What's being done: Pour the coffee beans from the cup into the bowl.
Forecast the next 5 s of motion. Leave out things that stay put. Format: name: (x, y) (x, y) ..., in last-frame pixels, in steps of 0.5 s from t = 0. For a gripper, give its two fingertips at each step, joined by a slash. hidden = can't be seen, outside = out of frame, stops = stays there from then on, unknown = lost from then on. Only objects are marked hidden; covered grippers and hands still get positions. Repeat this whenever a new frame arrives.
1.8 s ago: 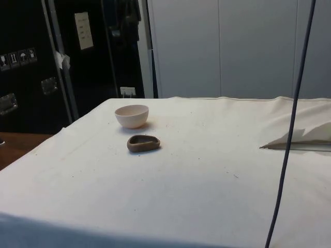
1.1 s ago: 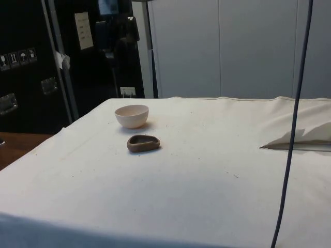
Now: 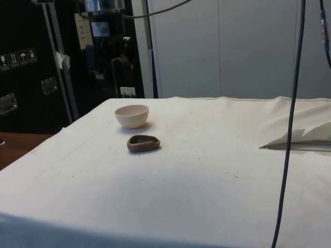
black two-finger gripper: (104, 89)/(127, 80) (104, 96)/(129, 86) (103, 103)/(130, 94) (104, 106)/(132, 96) (107, 109)/(136, 100) (107, 117)/(137, 107) (107, 124)/(138, 114) (110, 129)/(141, 120) (113, 136)/(145, 127) (114, 141)/(146, 133) (112, 144)/(144, 136)

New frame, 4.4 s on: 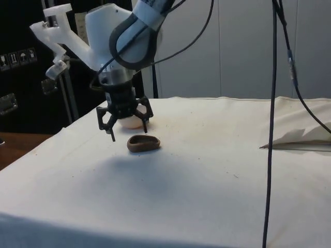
brown spouted cup: (143, 144) (143, 144) (143, 144) (143, 144) (143, 144) (143, 144) (142, 142) (138, 134) (133, 120) (124, 109) (114, 102)
black two-finger gripper: (114, 141)/(146, 132) (113, 144)/(144, 136) (112, 144)/(144, 136) (112, 144)/(142, 137) (111, 145)/(139, 139) (117, 147)/(137, 142) (122, 146)/(132, 142) (122, 138)/(127, 135) (117, 123)/(121, 121) (108, 112)/(112, 110) (98, 105)/(102, 104)

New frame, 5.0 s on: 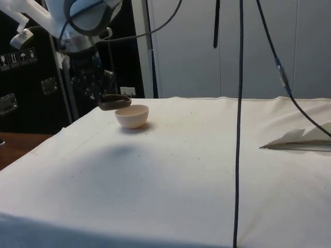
brown spouted cup: (114, 102) (115, 95) (115, 88) (116, 84) (118, 82) (120, 80) (119, 80) (117, 79) (116, 80) (114, 83) (113, 84)
black two-finger gripper: (98, 105)/(102, 104) (98, 99)/(102, 97) (98, 92)/(102, 90) (100, 89)/(104, 87) (102, 86)/(106, 85) (104, 84)/(108, 83) (103, 84)/(107, 82) (101, 83)/(106, 82) (99, 84)/(104, 82) (97, 85)/(102, 84) (96, 86)/(101, 85)

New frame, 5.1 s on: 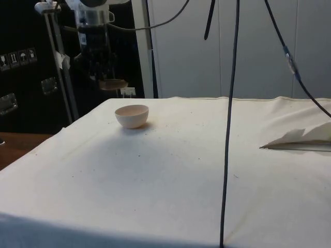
brown spouted cup: (113, 84) (114, 87) (114, 89) (117, 90) (119, 90) (121, 91) (122, 92) (122, 92) (121, 94) (121, 90) (120, 86)
black two-finger gripper: (96, 86)/(101, 85) (96, 87)/(102, 86) (97, 88)/(102, 87) (99, 88)/(104, 87) (103, 87)/(107, 87) (106, 86)/(110, 86) (107, 86)/(112, 86) (109, 86)/(114, 86) (109, 85)/(114, 85) (110, 80)/(115, 81) (110, 74)/(114, 76)

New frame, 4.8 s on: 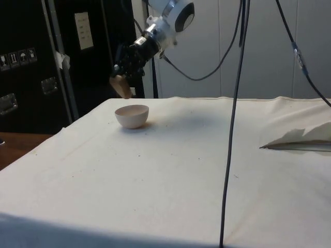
brown spouted cup: (121, 87) (119, 84) (118, 82) (117, 78) (116, 71) (116, 63) (117, 59) (117, 58) (118, 58) (118, 61) (119, 63)
black two-finger gripper: (110, 76)/(114, 77) (110, 72)/(114, 73) (110, 70)/(114, 71) (110, 65)/(114, 67) (110, 58)/(113, 60) (110, 49)/(114, 51) (112, 44)/(115, 47) (112, 43)/(115, 45) (112, 43)/(115, 46) (113, 45)/(116, 48) (113, 48)/(116, 50)

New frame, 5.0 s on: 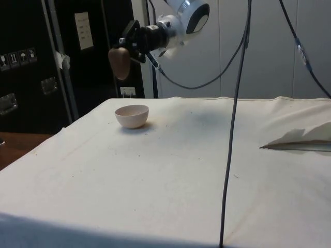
brown spouted cup: (119, 63) (122, 65) (124, 68) (126, 71) (127, 75) (127, 80) (127, 84) (127, 87) (128, 91) (131, 95) (135, 96)
black two-finger gripper: (113, 48)/(116, 50) (115, 50)/(118, 52) (117, 52)/(120, 55) (119, 56)/(122, 58) (119, 62)/(122, 64) (120, 68)/(123, 69) (120, 73)/(123, 74) (121, 79)/(124, 79) (123, 86)/(125, 84) (127, 91)/(129, 88) (132, 94)/(133, 91)

